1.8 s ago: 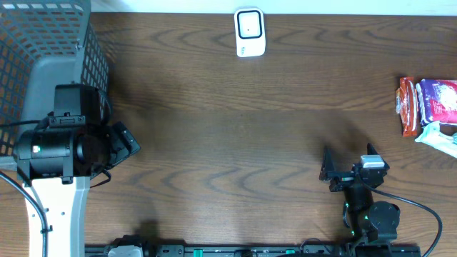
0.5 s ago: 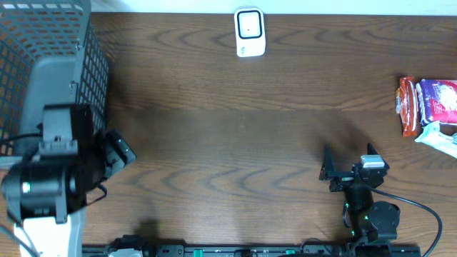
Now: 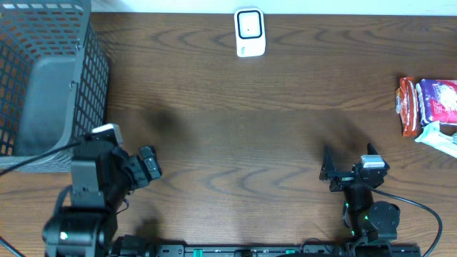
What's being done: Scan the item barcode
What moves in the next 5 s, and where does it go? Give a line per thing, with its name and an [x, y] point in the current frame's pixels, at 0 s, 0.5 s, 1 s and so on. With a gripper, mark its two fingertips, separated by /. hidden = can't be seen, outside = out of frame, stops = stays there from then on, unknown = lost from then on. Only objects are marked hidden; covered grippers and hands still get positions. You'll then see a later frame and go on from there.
left gripper: [116, 137]/[151, 148] [123, 155]/[164, 160] [119, 161]/[161, 164] [119, 150]/[160, 152] [113, 138]/[156, 140] [111, 133]/[154, 137] [114, 133]/[156, 137] [119, 139]/[160, 142] [121, 142]/[162, 146] stops

